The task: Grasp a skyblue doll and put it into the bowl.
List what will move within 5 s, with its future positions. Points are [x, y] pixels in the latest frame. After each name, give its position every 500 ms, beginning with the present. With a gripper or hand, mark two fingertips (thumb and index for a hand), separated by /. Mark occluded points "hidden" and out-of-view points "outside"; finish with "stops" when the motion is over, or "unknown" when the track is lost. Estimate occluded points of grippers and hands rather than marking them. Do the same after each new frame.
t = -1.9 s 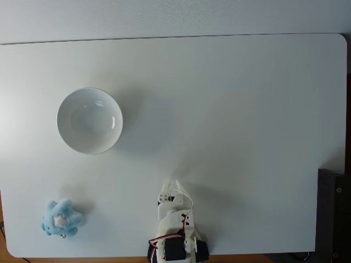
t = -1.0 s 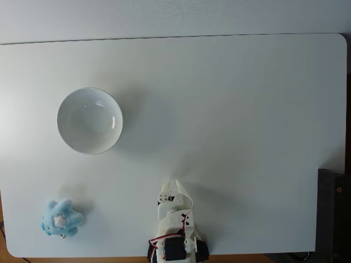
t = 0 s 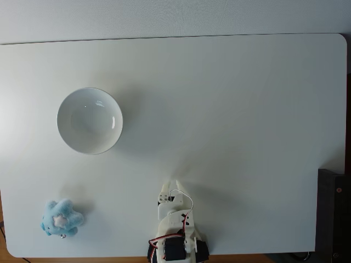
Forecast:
gripper: [171, 163]/[171, 165] [171, 163]/[171, 165] [171, 163]/[171, 165] [169, 162]/[169, 163] [168, 173]/[169, 172] [145, 226]/[151, 193] outside/[106, 224] outside/[30, 223] outside/[12, 226] outside/[26, 213] [25, 228]/[75, 220]

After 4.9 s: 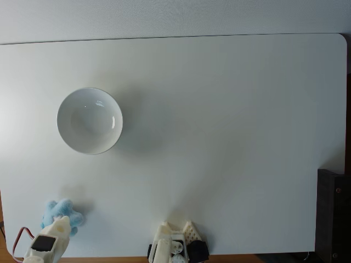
sky-blue plush doll: [62, 218] [62, 218] [62, 218] [63, 218] [66, 213] [66, 210] [58, 200] [55, 183] [71, 137] [86, 101] [91, 108]
human hand: outside outside outside [343, 235]/[350, 237] [348, 220]/[350, 224] outside outside outside outside outside outside
gripper: [20, 229]/[71, 219] [38, 222]/[91, 216] [43, 215]/[95, 207] [45, 210]/[90, 200] [43, 208]/[50, 206] [33, 211]/[40, 209] outside/[1, 220] [21, 174]/[33, 172] [55, 109]/[64, 111] [56, 81]/[63, 84] [40, 90]/[52, 94]

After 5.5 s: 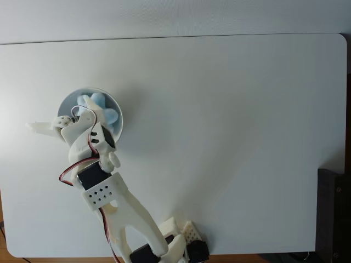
gripper: [53, 84]/[94, 98] [45, 73]/[65, 77] [164, 99]/[165, 99] [187, 183]/[187, 182] [171, 168]/[171, 168] [172, 170]/[173, 170] stops

